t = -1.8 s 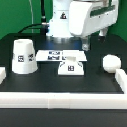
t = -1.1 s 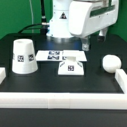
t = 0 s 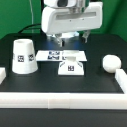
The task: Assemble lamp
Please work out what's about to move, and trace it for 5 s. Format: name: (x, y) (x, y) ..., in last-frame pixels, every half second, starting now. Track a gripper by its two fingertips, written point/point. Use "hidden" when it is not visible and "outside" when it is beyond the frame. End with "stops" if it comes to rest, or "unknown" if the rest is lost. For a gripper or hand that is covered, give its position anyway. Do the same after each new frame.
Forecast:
white lamp base: (71, 64) (71, 64) (71, 64) (71, 64) (71, 64) (71, 65) (73, 68) (84, 76) (98, 82) (107, 84) (110, 85)
gripper: (65, 46)/(83, 42) (59, 46)/(80, 44) (60, 47)/(81, 48) (61, 52)/(83, 52) (61, 56)/(80, 55) (63, 56)/(79, 55) (64, 59)/(80, 59) (74, 67)/(93, 67) (88, 73)/(108, 73) (99, 76)/(119, 75) (98, 77)/(123, 76)

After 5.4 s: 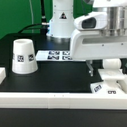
white lamp bulb: (112, 63) (112, 63) (112, 63) (112, 63) (112, 63) (112, 63) (112, 63) (112, 63) hidden hidden (113, 53)
gripper: (96, 75)/(123, 74) (101, 60)/(125, 59) (104, 60)/outside (106, 61)/outside (104, 60)/(126, 60) (105, 60)/(126, 59) (103, 62)/(124, 62) (101, 67)/(121, 66) (100, 68)/(120, 67) (102, 68)/(118, 68) (102, 55)/(120, 52)

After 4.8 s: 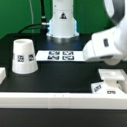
white lamp bulb: (112, 56) (114, 49) (116, 46) (115, 40) (113, 43) (112, 41) (112, 40) (116, 38) (117, 44) (117, 48) (116, 49)
gripper: (102, 62)/(119, 61) (103, 55)/(121, 52) (104, 51)/(123, 47) (107, 45)/(126, 42) (104, 43)/(126, 40) (103, 44)/(124, 42) (103, 40)/(124, 39) (108, 37)/outside (110, 42)/outside (110, 45)/outside (109, 46)/outside

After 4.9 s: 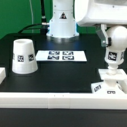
white lamp bulb: (116, 48) (114, 52) (114, 56) (114, 56) (114, 56) (114, 56) (114, 56) (114, 56) (114, 56) (114, 56) (114, 55)
gripper: (109, 45)/outside (107, 50)/(125, 49) (107, 54)/(126, 53) (107, 54)/outside (106, 50)/outside (106, 42)/outside (106, 48)/outside (103, 52)/(125, 47) (105, 52)/(123, 48) (104, 51)/(125, 49) (102, 48)/(126, 50)

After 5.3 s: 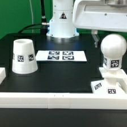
white lamp bulb: (113, 55) (114, 56) (115, 56) stops
gripper: (102, 48)/(126, 50) (105, 47)/(126, 52) (110, 47)/(126, 54) (109, 47)/outside (106, 48)/outside (101, 50)/outside (102, 52)/(126, 48) (104, 54)/(121, 48) (113, 57)/(117, 48) (121, 57)/(115, 48) (121, 56)/(111, 49)

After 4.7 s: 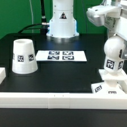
white lamp bulb: (115, 57) (115, 57) (114, 57) (114, 57) (114, 57) (114, 57) (114, 57) (114, 57) stops
gripper: (123, 57)/(112, 48) (121, 56)/(111, 49) (117, 56)/(113, 49) (109, 56)/(117, 49) (106, 55)/(120, 50) (103, 54)/(125, 52) (102, 52)/(126, 53) (103, 51)/(126, 55) (105, 50)/(123, 56) (110, 50)/(122, 57) (110, 50)/(125, 58)

